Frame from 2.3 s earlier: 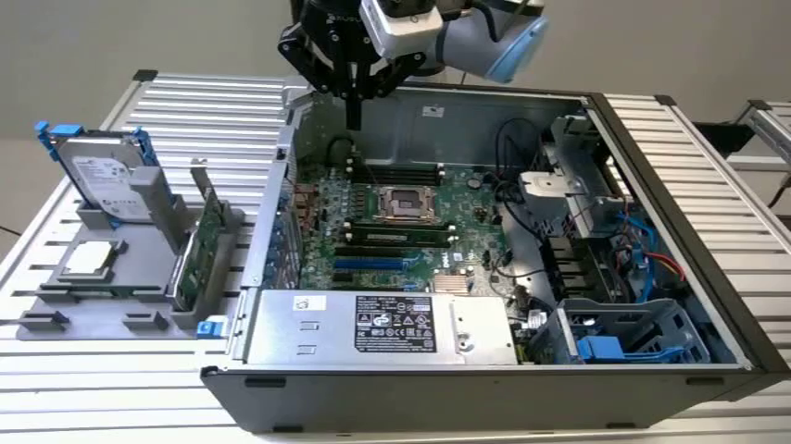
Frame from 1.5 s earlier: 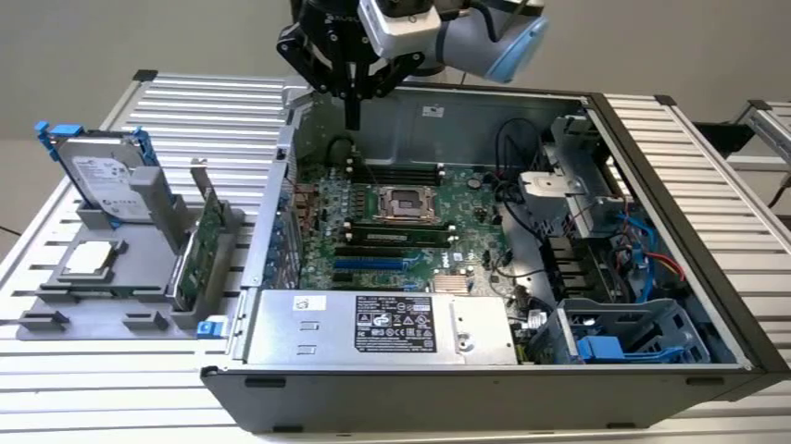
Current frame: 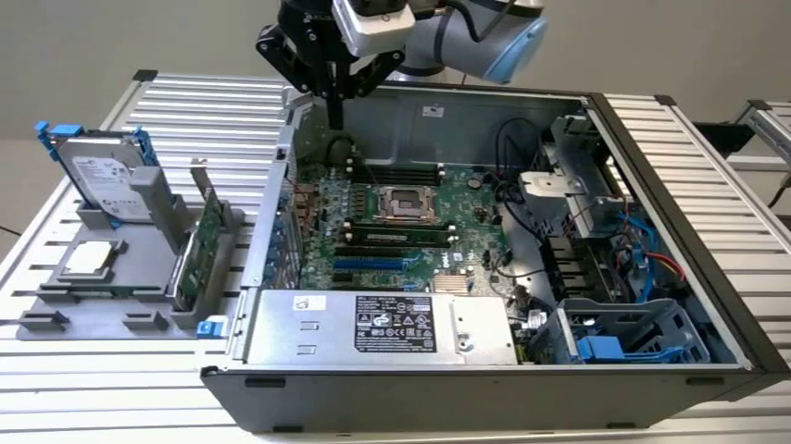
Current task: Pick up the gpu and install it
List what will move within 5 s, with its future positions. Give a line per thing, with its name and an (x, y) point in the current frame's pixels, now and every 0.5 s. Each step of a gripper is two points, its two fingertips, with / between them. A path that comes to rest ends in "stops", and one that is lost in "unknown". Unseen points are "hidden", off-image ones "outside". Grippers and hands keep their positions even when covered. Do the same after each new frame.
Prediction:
gripper: (337, 126)/(337, 126) (329, 126)/(329, 126) (320, 126)/(320, 126) (310, 126)/(310, 126) (300, 126)/(300, 126) (289, 126)/(289, 126) (279, 127)/(279, 127) (269, 127)/(269, 127) (260, 127)/(260, 127) (251, 127)/(251, 127) (241, 127)/(241, 127)

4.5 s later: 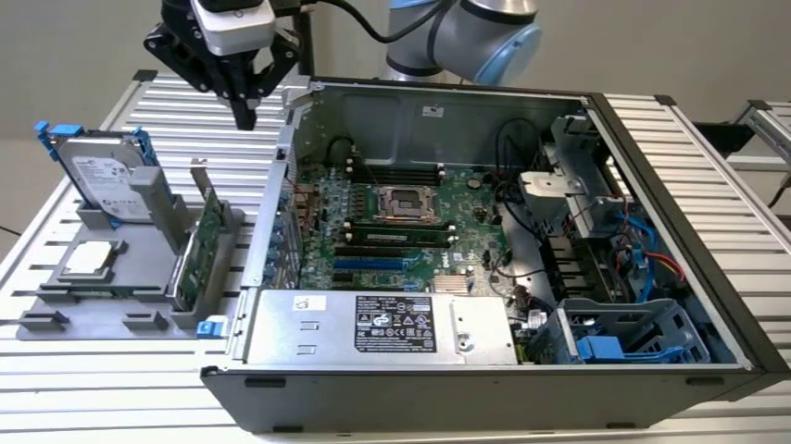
gripper: (251, 127)/(251, 127) (241, 127)/(241, 127) (231, 127)/(231, 127) (221, 127)/(221, 127) (211, 127)/(211, 127) (200, 127)/(200, 127) (189, 127)/(189, 127) (178, 127)/(178, 127) (166, 127)/(166, 127) (157, 127)/(157, 127) (156, 128)/(156, 128)

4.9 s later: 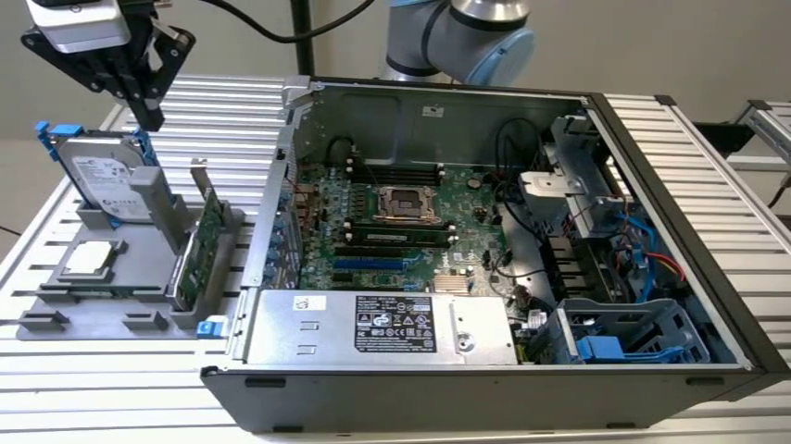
gripper: (156, 127)/(156, 127) (156, 130)/(156, 130) (156, 134)/(156, 134) (153, 140)/(153, 140) (149, 147)/(149, 147) (145, 154)/(145, 154) (142, 160)/(142, 160) (139, 165)/(139, 165) stops

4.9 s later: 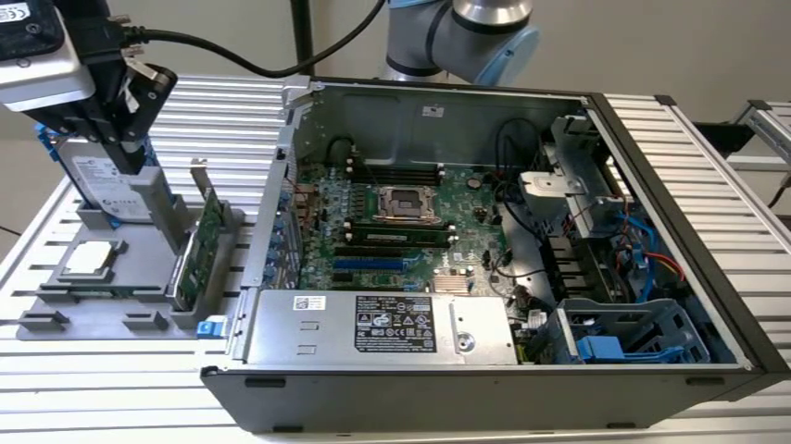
gripper: (137, 169)/(137, 169) (137, 169)/(137, 169) (137, 169)/(137, 169) (137, 169)/(137, 169) (180, 161)/(79, 156) (180, 161)/(79, 156) (181, 161)/(79, 157) (182, 165)/(82, 160) (184, 169)/(84, 164) (185, 173)/(87, 168) (186, 175)/(88, 170)

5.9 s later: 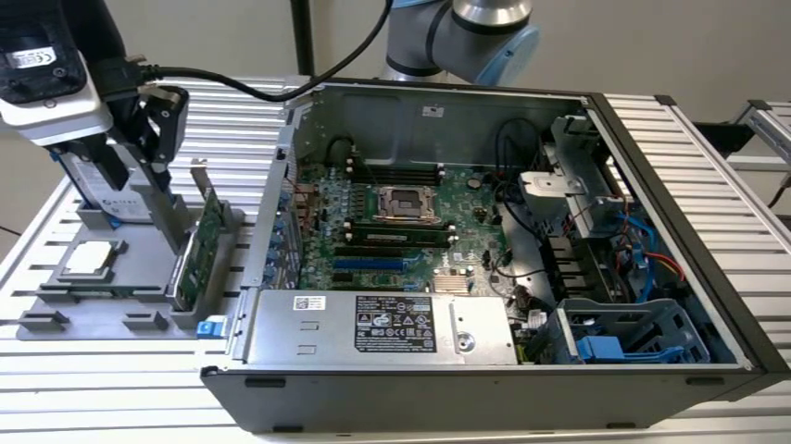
gripper: (188, 179)/(91, 175) (190, 182)/(93, 178) (191, 186)/(95, 181) (192, 189)/(98, 185) (194, 192)/(100, 188) (195, 196)/(102, 191) (197, 199)/(105, 195) (199, 203)/(108, 199) (200, 206)/(110, 202) (202, 210)/(113, 206) (203, 213)/(115, 209)

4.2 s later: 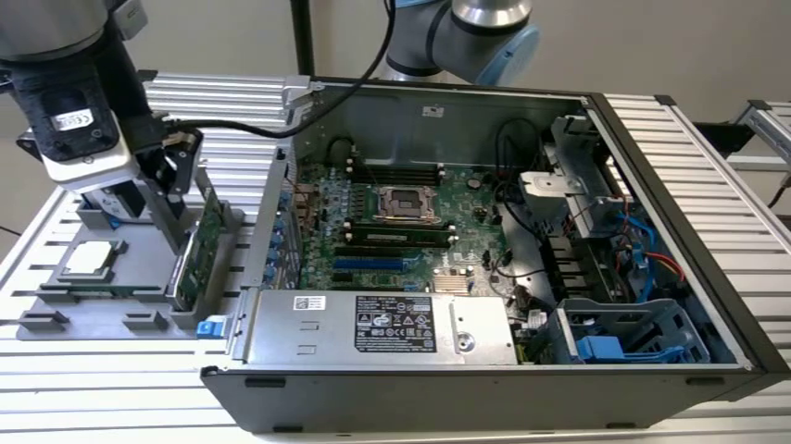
gripper: (201, 208)/(111, 204) (202, 211)/(114, 207) (204, 214)/(115, 210) (205, 217)/(117, 213) (206, 220)/(119, 216) (208, 224)/(122, 220) (209, 227)/(124, 223) (211, 230)/(126, 227) (212, 233)/(129, 230) (213, 235)/(131, 232) (214, 238)/(133, 235)

